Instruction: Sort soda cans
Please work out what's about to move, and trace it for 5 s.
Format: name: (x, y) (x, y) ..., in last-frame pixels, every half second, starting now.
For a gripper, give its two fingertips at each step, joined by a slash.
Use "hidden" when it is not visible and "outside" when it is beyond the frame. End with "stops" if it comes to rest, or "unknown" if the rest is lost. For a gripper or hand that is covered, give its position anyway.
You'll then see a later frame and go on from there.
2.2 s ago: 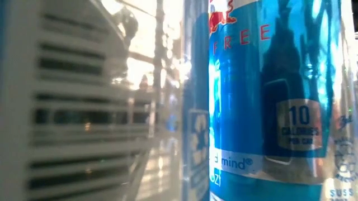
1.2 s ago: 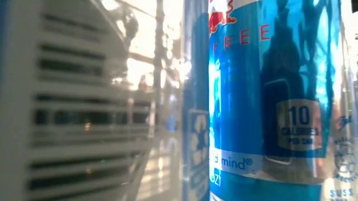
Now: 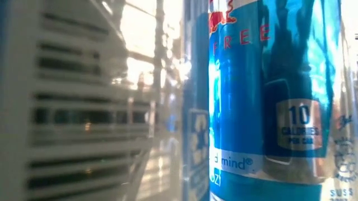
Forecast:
blue sugar-free Red Bull can: (282, 98) (282, 98) (281, 98) (275, 98) (258, 98) (258, 98) hidden hidden hidden hidden hidden

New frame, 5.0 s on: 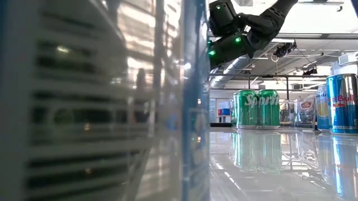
black robot gripper: (163, 82)/(167, 84) (166, 85)/(169, 87) (177, 98)/(180, 100) (183, 96)/(186, 98) (174, 93)/(178, 96) (178, 100)/(181, 102) (178, 101)/(182, 103) (171, 103)/(174, 105) (176, 108)/(179, 110) (213, 103)/(216, 104) (250, 75)/(254, 76)

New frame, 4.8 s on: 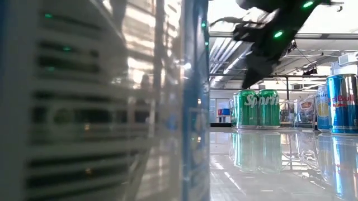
black robot gripper: (242, 88)/(246, 89) (263, 54)/(266, 56) (263, 53)/(266, 56) (262, 53)/(265, 55) (261, 52)/(265, 54) (260, 51)/(264, 54) (261, 52)/(264, 54) (261, 52)/(264, 54) (261, 52)/(264, 55) (264, 50)/(267, 52) (270, 38)/(273, 41)

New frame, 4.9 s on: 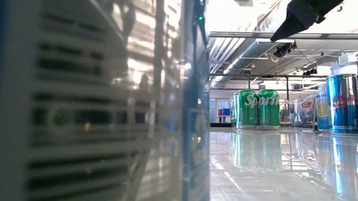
black robot gripper: (270, 39)/(274, 41) (267, 36)/(270, 39) (265, 32)/(268, 35) (264, 30)/(267, 33) (264, 32)/(268, 35) (264, 33)/(268, 36) (264, 33)/(267, 36) (264, 33)/(267, 36) (264, 33)/(267, 36) (262, 33)/(267, 36) (261, 33)/(267, 35)

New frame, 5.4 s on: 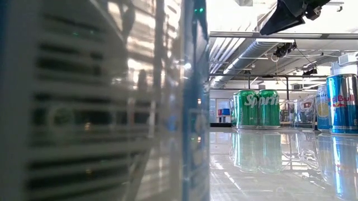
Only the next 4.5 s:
black robot gripper: (260, 32)/(266, 35) (258, 32)/(265, 35) (258, 33)/(265, 36) (257, 33)/(265, 36) (259, 31)/(266, 34) (275, 32)/(280, 35) (312, 60)/(321, 62) (320, 72)/(329, 73) (328, 85)/(337, 83) (335, 95)/(343, 92)

